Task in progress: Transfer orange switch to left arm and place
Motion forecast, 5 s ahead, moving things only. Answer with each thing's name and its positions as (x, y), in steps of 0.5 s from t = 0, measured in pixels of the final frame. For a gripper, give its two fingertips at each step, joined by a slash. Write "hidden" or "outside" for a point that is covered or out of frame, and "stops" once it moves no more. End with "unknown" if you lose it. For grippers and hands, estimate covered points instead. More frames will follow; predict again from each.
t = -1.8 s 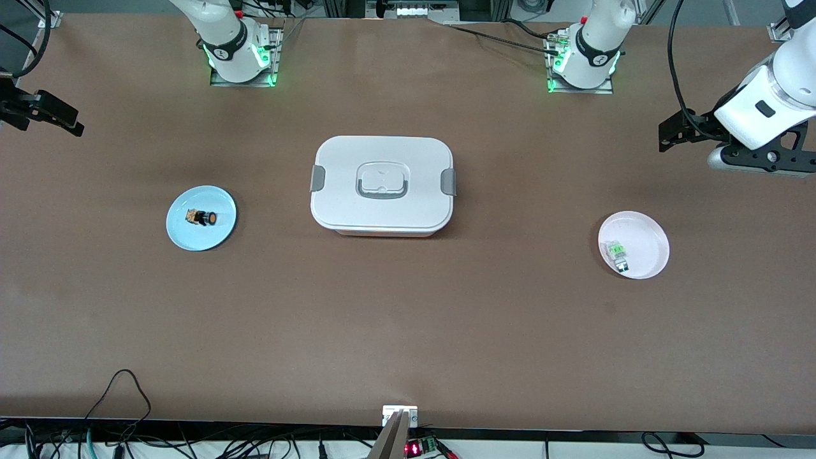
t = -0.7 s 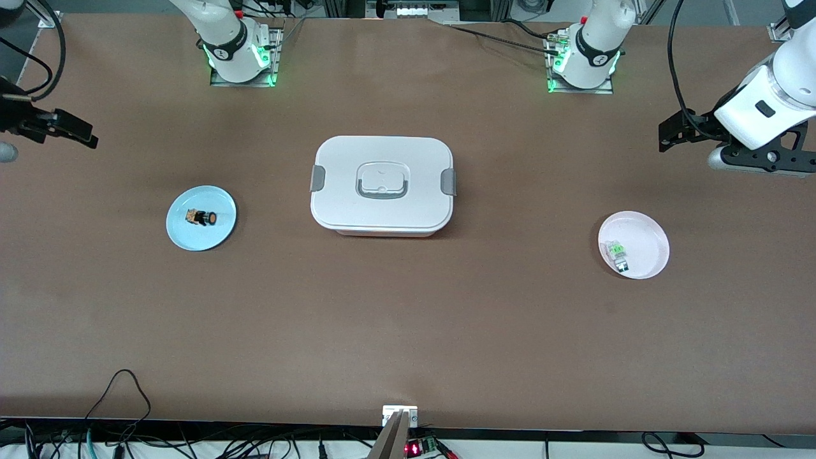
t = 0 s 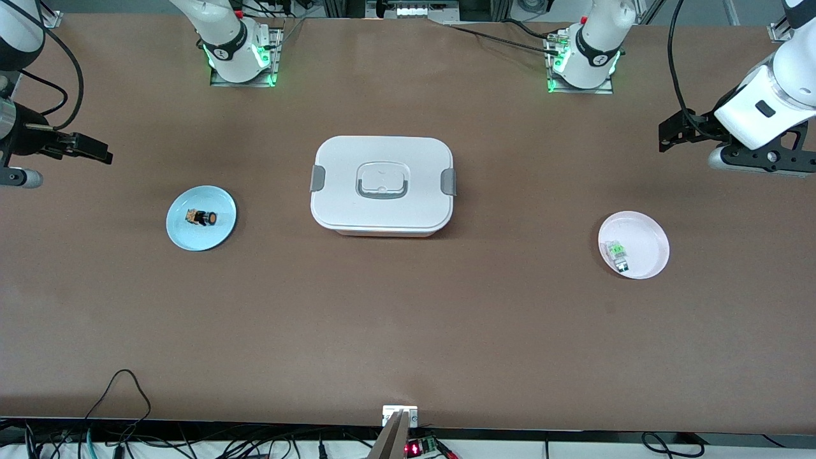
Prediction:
robot's right gripper: (66, 155)/(110, 159) (89, 179)/(132, 181) (133, 203)/(172, 203) (158, 207)/(192, 208) (174, 210)/(207, 211) (182, 218)/(214, 219) (185, 219)/(216, 220) (185, 217)/(216, 218) (188, 217)/(215, 218) (191, 218)/(214, 217) (179, 221)/(204, 221)

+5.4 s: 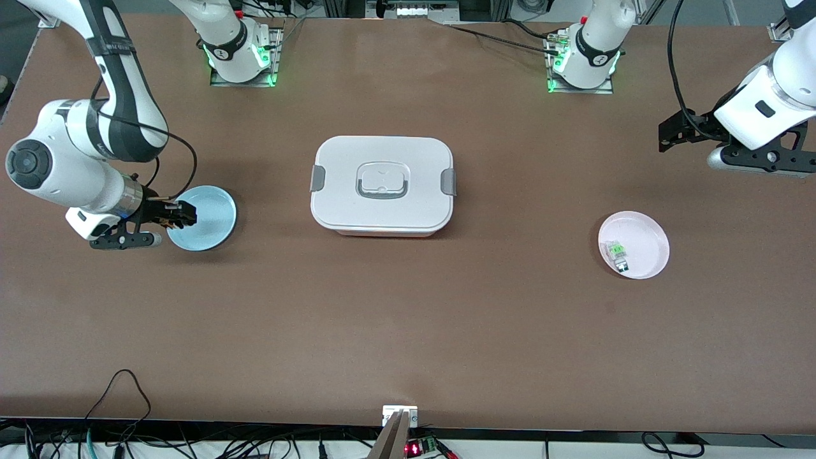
orange and black switch: (179, 215) (173, 213) (173, 215) (194, 215) (230, 212) (267, 209) (320, 204) (361, 201) (379, 198) (390, 189) (395, 186)
robot's left gripper: (662, 147)/(714, 153) (662, 147)/(714, 153) (662, 147)/(714, 153) (662, 147)/(714, 153) (661, 143)/(713, 148) (660, 135)/(711, 140) (630, 130)/(676, 141) (587, 130)/(620, 149) (550, 165)/(568, 188) (526, 207)/(526, 228) (452, 203)/(456, 225)
robot's right gripper: (167, 221)/(194, 219) (166, 218)/(195, 213) (160, 227)/(190, 211) (190, 232)/(213, 204) (226, 232)/(239, 197) (264, 232)/(271, 195) (329, 223)/(334, 185) (366, 219)/(373, 183) (383, 217)/(391, 181) (394, 209)/(401, 172) (399, 207)/(407, 170)

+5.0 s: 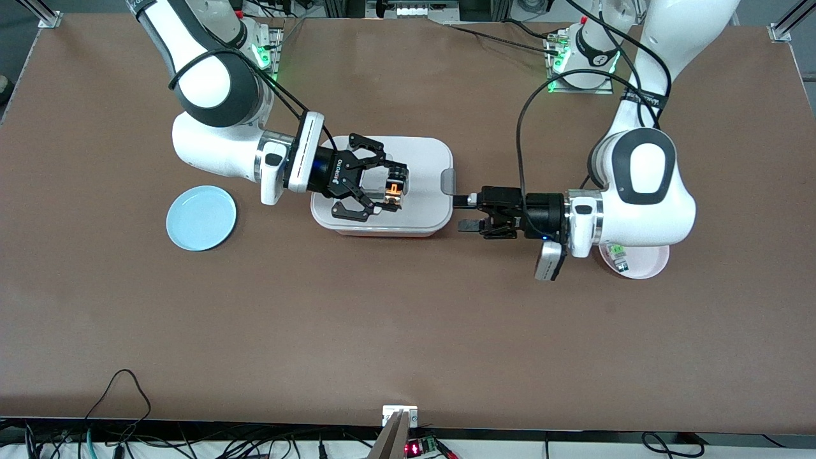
orange and black switch: (395, 186) (398, 185) (399, 184) (399, 184) (400, 184) (414, 189) (450, 198) (486, 208) (518, 218) hidden hidden
robot's left gripper: (454, 202)/(458, 224) (411, 202)/(420, 222) (400, 197)/(408, 213) (390, 188)/(396, 199) (391, 190)/(395, 198) (393, 190)/(398, 198) (412, 200)/(417, 209) (454, 205)/(463, 216) (527, 218)/(536, 233) (609, 240)/(615, 256) (635, 252)/(638, 268)
robot's right gripper: (399, 207)/(407, 170) (401, 206)/(409, 169) (404, 204)/(411, 168) (404, 204)/(411, 168) (404, 204)/(411, 167) (397, 210)/(407, 163) (372, 227)/(386, 180) (337, 238)/(352, 195) (258, 256)/(283, 222) (221, 249)/(253, 228) (180, 223)/(218, 217)

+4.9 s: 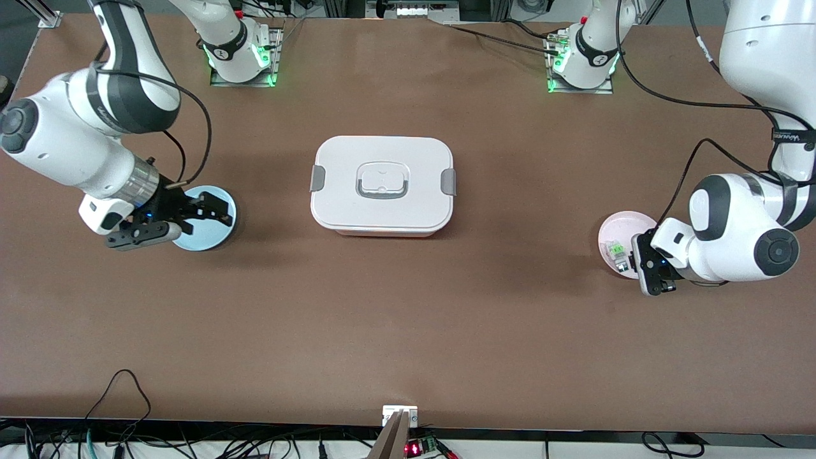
robot's left gripper: (634, 253)/(637, 269) (640, 244)/(643, 259) (636, 246)/(638, 260) (636, 242)/(638, 263) (647, 234)/(651, 268) (665, 218)/(670, 256) (660, 188)/(675, 228) (667, 162)/(707, 188) (654, 167)/(704, 180) (673, 172)/(724, 175) (662, 168)/(714, 172)
robot's right gripper: (193, 231)/(229, 223) (119, 194)/(164, 190) (63, 163)/(109, 173) (53, 174)/(99, 183) (45, 168)/(93, 173) (44, 156)/(93, 161) (34, 148)/(83, 154) (30, 136)/(81, 143) (26, 120)/(77, 127) stops

